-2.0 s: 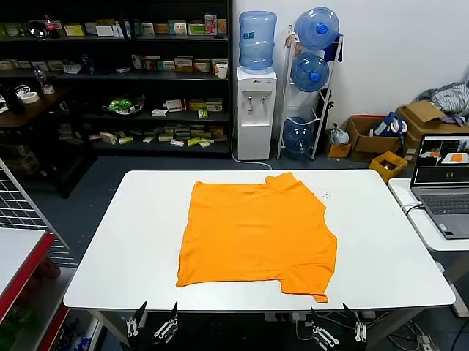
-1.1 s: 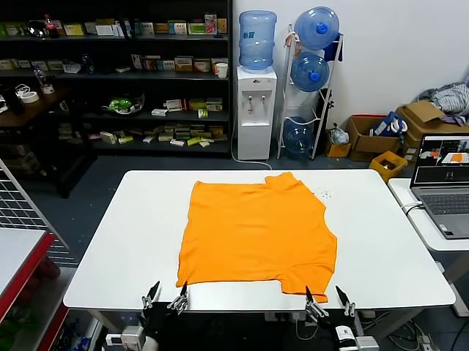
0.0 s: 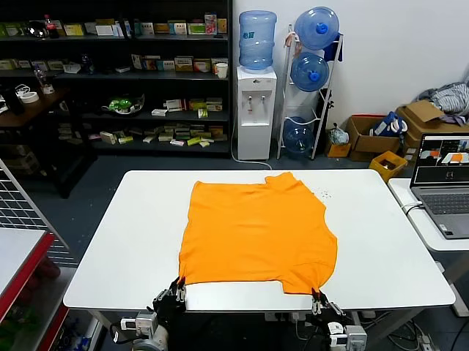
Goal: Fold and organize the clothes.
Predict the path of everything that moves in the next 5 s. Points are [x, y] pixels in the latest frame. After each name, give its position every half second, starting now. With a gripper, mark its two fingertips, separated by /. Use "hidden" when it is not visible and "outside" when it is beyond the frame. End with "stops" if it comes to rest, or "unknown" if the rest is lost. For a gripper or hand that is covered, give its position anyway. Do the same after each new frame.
orange T-shirt: [259, 233] [259, 240] [259, 248] [260, 237] [261, 232] [261, 232] [261, 233] [261, 233] [261, 233] [261, 233] [257, 240]
left gripper: [179, 277]/[184, 277] [175, 282]/[178, 282] [169, 284]/[171, 283] [177, 259]/[180, 257] [177, 246]/[184, 246] [168, 249]/[186, 249] [165, 254]/[189, 254] [166, 260]/[191, 260] [171, 260]/[191, 260] [180, 262]/[186, 262] [169, 263]/[173, 263]
right gripper: [313, 289]/[320, 290] [319, 293]/[323, 295] [327, 299]/[331, 301] [324, 265]/[327, 267] [319, 248]/[327, 249] [311, 247]/[331, 247] [313, 256]/[339, 254] [321, 270]/[347, 269] [322, 272]/[340, 273] [331, 273]/[334, 273] [336, 279]/[339, 279]

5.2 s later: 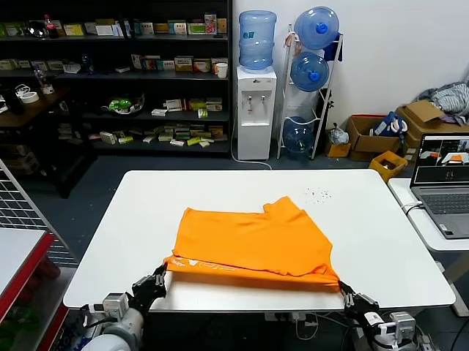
orange T-shirt: [255, 243] [254, 261] [254, 261] [254, 261] [254, 261] [254, 261] [253, 261] [252, 257] [250, 254] [249, 259] [249, 263]
left gripper: [164, 264]/[167, 263] [160, 277]/[167, 278] [160, 246]/[176, 246] [162, 220]/[185, 219] [166, 215]/[187, 216] [171, 215]/[187, 216] [176, 215]/[185, 217] [178, 214]/[180, 215] [175, 213]/[176, 214] [171, 222]/[174, 222] [167, 232]/[177, 233]
right gripper: [339, 281]/[341, 282] [334, 293]/[343, 292] [320, 248]/[338, 247] [304, 210]/[328, 210] [284, 203]/[304, 203] [281, 206]/[295, 203] [279, 208]/[288, 204] [282, 205]/[285, 203] [289, 203]/[292, 203] [300, 220]/[305, 219] [299, 232]/[312, 231]

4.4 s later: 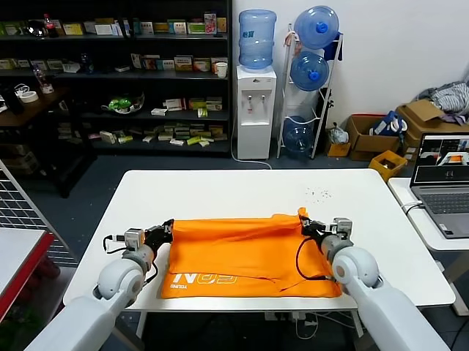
orange T-shirt: [249, 258] [249, 262] [250, 265] [250, 268] [250, 268] [250, 268] [245, 267] [215, 264] [162, 258] [171, 259] [185, 260]
left gripper: [172, 220]/[174, 220] [168, 230]/[177, 231] [163, 240]/[180, 242] [160, 250]/[182, 251] [166, 255]/[182, 255] [173, 258]/[179, 258] [170, 254]/[173, 254] [140, 247]/[142, 247] [89, 236]/[92, 236] [134, 239]/[136, 238] [186, 241]/[190, 240]
right gripper: [300, 217]/[303, 217] [299, 229]/[311, 228] [298, 241]/[318, 240] [297, 251]/[325, 249] [301, 255]/[328, 253] [302, 256]/[329, 254] [299, 253]/[327, 252] [294, 250]/[320, 249] [289, 248]/[316, 247] [292, 253]/[319, 252] [295, 259]/[323, 259]

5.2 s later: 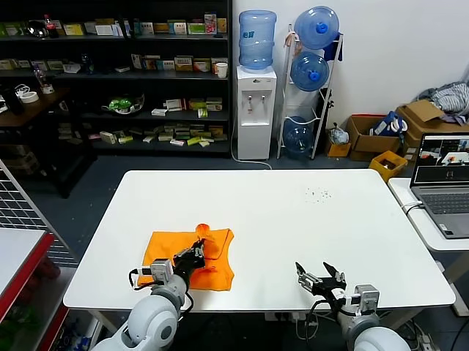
orange T-shirt: [187, 260] [188, 260] [188, 260] [188, 260] [188, 260] [188, 260] [186, 259] [183, 258] [150, 253] [117, 247] [173, 247]
left gripper: [201, 240]/[204, 239] [207, 238]/[219, 236] [159, 242]/[184, 240] [143, 248]/[167, 247] [138, 252]/[157, 253] [147, 254]/[157, 255] [150, 252]/[153, 252] [146, 243]/[149, 243] [122, 235]/[126, 234] [99, 226]/[103, 225] [180, 227]/[183, 227]
right gripper: [296, 262]/[323, 262] [294, 263]/[321, 262] [292, 262]/[320, 261] [292, 262]/[320, 262] [293, 263]/[320, 262] [293, 264]/[321, 264] [292, 264]/[320, 263] [291, 262]/[318, 261] [290, 261]/[317, 260] [289, 260]/[316, 259] [301, 269]/[329, 270]

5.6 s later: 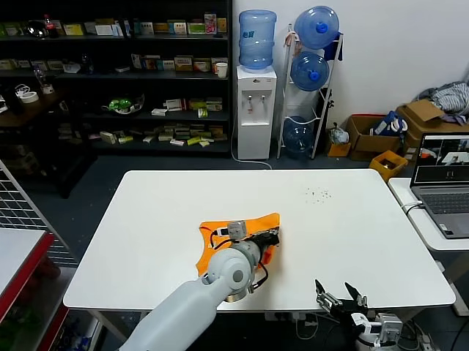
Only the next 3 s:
orange T-shirt: [239, 246] [251, 249] stops
left gripper: [277, 228]/[279, 228] [267, 217]/[279, 216] [186, 229]/[210, 230] [166, 245]/[194, 249] [153, 257]/[184, 262] [151, 260]/[183, 266] [151, 260]/[182, 266]
right gripper: [316, 279]/[345, 282] [316, 270]/[345, 270] [328, 262]/[358, 258] [333, 263]/[366, 259] [336, 265]/[371, 261] stops

